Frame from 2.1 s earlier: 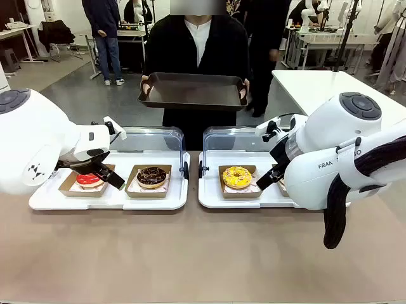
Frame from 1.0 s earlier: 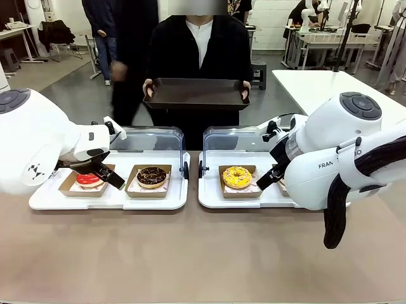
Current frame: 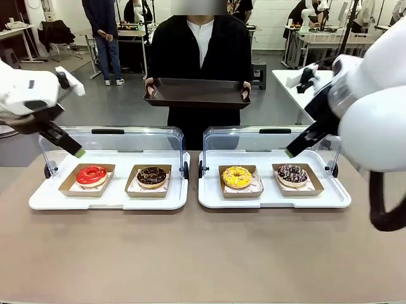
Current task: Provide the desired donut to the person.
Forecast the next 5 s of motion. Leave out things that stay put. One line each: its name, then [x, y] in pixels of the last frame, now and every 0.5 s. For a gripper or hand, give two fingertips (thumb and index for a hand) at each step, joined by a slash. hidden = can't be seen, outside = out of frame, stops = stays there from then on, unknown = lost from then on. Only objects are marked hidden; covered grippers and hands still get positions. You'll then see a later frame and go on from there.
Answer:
dark serving tray with handles: [197, 93] [197, 93] [196, 94] [196, 94] [196, 94] [195, 94] [195, 95] [193, 95] [191, 94] [188, 95] [187, 97]
hand on the left: [152, 81]/[151, 94] [154, 81]/[151, 95] [155, 82]/[151, 95] [155, 82]/[150, 96] [155, 82]/[150, 96] [155, 82]/[150, 96] [156, 82]/[149, 96] [155, 85]/[148, 97] [152, 84]/[146, 96] [150, 85]/[143, 96] [149, 87]/[143, 99]
hand on the right: [244, 84]/[244, 98] [244, 84]/[244, 99] [244, 84]/[243, 99] [243, 85]/[243, 99] [243, 84]/[242, 99] [243, 85]/[241, 99] [242, 85]/[241, 100] [240, 85]/[240, 100] [238, 84]/[239, 99] [239, 82]/[239, 94] [246, 70]/[237, 77]
robot's left gripper: [81, 155]/[59, 138] [64, 148]/[41, 129] [67, 149]/[45, 131] [57, 102]/[44, 91] [23, 87]/[33, 75] [2, 108]/[21, 94] stops
robot's right gripper: [314, 137]/[289, 154] [340, 130]/[312, 150] [338, 128]/[311, 145] [349, 67]/[335, 71] [347, 83]/[361, 89] [361, 92]/[384, 101] [367, 87]/[382, 96] [363, 89]/[376, 99] stops

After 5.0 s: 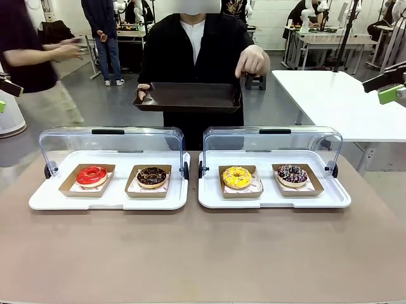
dark serving tray with handles: [187, 97] [184, 96] [180, 96] [176, 95] [182, 97] [188, 98] [190, 99] stops
hand on the left: [149, 87]/[143, 99] [146, 85]/[139, 98] [142, 84]/[135, 97] [139, 83]/[131, 96] [144, 84]/[137, 97] [149, 85]/[141, 98] [151, 86]/[144, 99] stops
hand on the right: [246, 70]/[237, 77] [244, 78]/[235, 89] [242, 87]/[233, 100] [240, 96]/[231, 111] [241, 97]/[232, 113] stops
robot's right gripper: [364, 89]/[378, 98] [364, 89]/[378, 98] [364, 89]/[378, 98] [364, 89]/[378, 98] [364, 89]/[378, 98] [329, 102]/[341, 108] [278, 134]/[287, 145] [257, 151]/[263, 168] [257, 151]/[263, 169] [257, 152]/[263, 171] [257, 168]/[262, 188]

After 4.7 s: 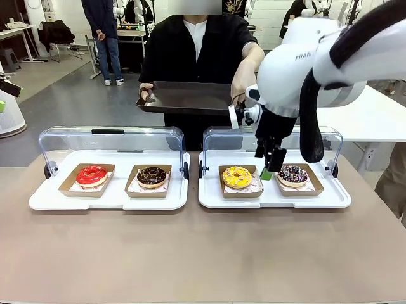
yellow donut in cardboard box: [240, 181] [240, 181] [240, 181] [240, 181] [240, 181] [240, 181] [240, 181] [240, 181] [241, 179] [241, 182] [245, 153]
hand on the right: [241, 100]/[232, 115] [241, 100]/[231, 114] [240, 100]/[230, 114] [240, 101]/[231, 115] [240, 101]/[231, 116] [240, 102]/[232, 117] [240, 102]/[232, 117] [240, 103]/[232, 117] [240, 103]/[232, 118] [241, 92]/[233, 105] [237, 91]/[237, 105]
robot's right gripper: [258, 158]/[264, 178] [256, 171]/[261, 191] [255, 173]/[258, 192] [254, 180]/[257, 198] [253, 182]/[257, 200] [254, 182]/[257, 200] [253, 187]/[255, 198] [253, 193]/[254, 194] [253, 193]/[253, 193] [254, 189]/[254, 189] [263, 156]/[263, 157]

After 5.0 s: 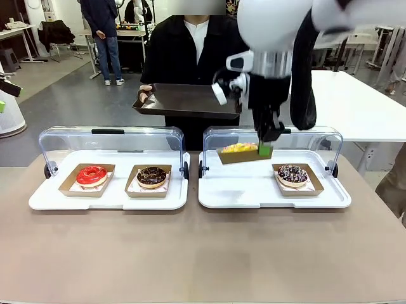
yellow donut in cardboard box: [245, 153] [239, 97] [236, 82] [236, 81] [236, 81] [236, 81] [232, 85] [228, 91] [229, 100] [230, 104] [229, 107]
dark serving tray with handles: [188, 101] [190, 100] [191, 99] [191, 96] [192, 105] [190, 116] [189, 117] [188, 117] [188, 115] stops
hand on the left: [152, 88]/[143, 101] [152, 88]/[144, 100] [151, 89]/[144, 100] [145, 84]/[141, 97] [139, 92]/[135, 104] [133, 102]/[131, 113] [130, 104]/[129, 115] [129, 103]/[128, 114] [129, 102]/[128, 113] stops
hand on the right: [237, 91]/[237, 105] [240, 91]/[238, 105] [238, 92]/[239, 104] [245, 88]/[243, 100] [250, 97]/[252, 109] [252, 104]/[254, 120] [253, 103]/[254, 121] [255, 99]/[253, 119] [255, 98]/[253, 117] stops
robot's right gripper: [263, 156]/[263, 157] [259, 94]/[259, 95] [253, 82]/[253, 82] [255, 80]/[255, 80] [255, 80]/[255, 80] [255, 80]/[255, 80] [249, 81]/[250, 81] [244, 94]/[244, 94] [244, 102]/[244, 102] [245, 106]/[245, 106] [242, 101]/[246, 111]

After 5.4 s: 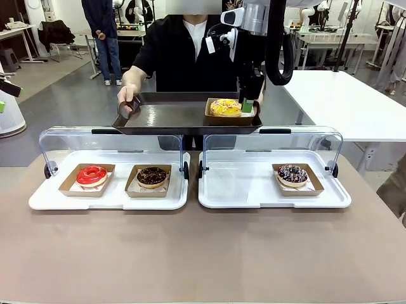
yellow donut in cardboard box: [230, 111] [228, 111] [226, 110] [227, 107] [228, 102] [232, 98] stops
dark serving tray with handles: [188, 113] [186, 113] [185, 113] [187, 110] [191, 106] [200, 102] stops
hand on the left: [129, 100]/[129, 111] [127, 100]/[127, 111] [125, 100]/[125, 111] [126, 97]/[126, 110] [133, 94]/[133, 106] [149, 92]/[149, 103] [154, 93]/[153, 104] [155, 92]/[154, 104] [153, 91]/[151, 105] [139, 86]/[135, 101] [122, 81]/[116, 95]
hand on the right: [256, 97]/[253, 115] [252, 97]/[252, 113] [248, 96]/[250, 112] [247, 94]/[251, 109] [248, 89]/[252, 104] [247, 87]/[250, 100] [244, 89]/[248, 101] stops
robot's right gripper: [242, 99]/[247, 111] [244, 99]/[249, 112] [256, 85]/[266, 97] [264, 92]/[275, 106] [263, 86]/[274, 100] [262, 86]/[274, 100] [262, 86]/[274, 100] [277, 71]/[291, 85] [326, 44]/[341, 63] [342, 91]/[359, 106] [361, 99]/[380, 113]

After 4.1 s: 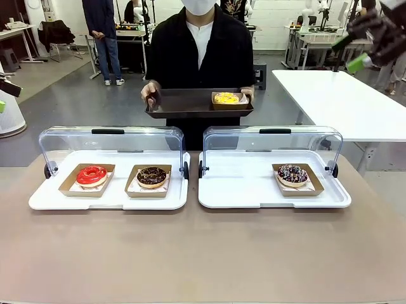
yellow donut in cardboard box: [230, 101] [230, 100] [231, 100] [232, 99] [231, 98] [228, 95] [226, 94] [223, 95] [229, 95] [232, 94] [233, 94]
dark serving tray with handles: [199, 103] [200, 103] [201, 103] [202, 103] [200, 101] [197, 99] [194, 98] [192, 99] [198, 99] [200, 97] [202, 97]
hand on the left: [153, 91]/[151, 105] [136, 85]/[131, 100] [119, 79]/[112, 94] [101, 73]/[92, 89] [93, 91]/[85, 110] [88, 92]/[81, 111] [85, 93]/[80, 112] [85, 93]/[81, 113] [91, 89]/[86, 108] [93, 89]/[88, 107] [94, 89]/[88, 108]
hand on the right: [242, 91]/[247, 103] [242, 90]/[248, 102] [243, 90]/[248, 101] [244, 89]/[249, 101] [243, 87]/[249, 99] [241, 84]/[246, 96] [238, 83]/[244, 95] [235, 84]/[242, 96] [242, 84]/[248, 95] [245, 83]/[251, 94] [246, 83]/[252, 94]
robot's right gripper: [333, 53]/[346, 71] [346, 94]/[364, 110] [363, 100]/[381, 114] [362, 101]/[380, 115] [363, 101]/[381, 115] [363, 101]/[381, 115] [363, 101]/[381, 115] [363, 101]/[381, 115] [369, 79]/[382, 90] [366, 80]/[378, 89] [367, 79]/[378, 88]

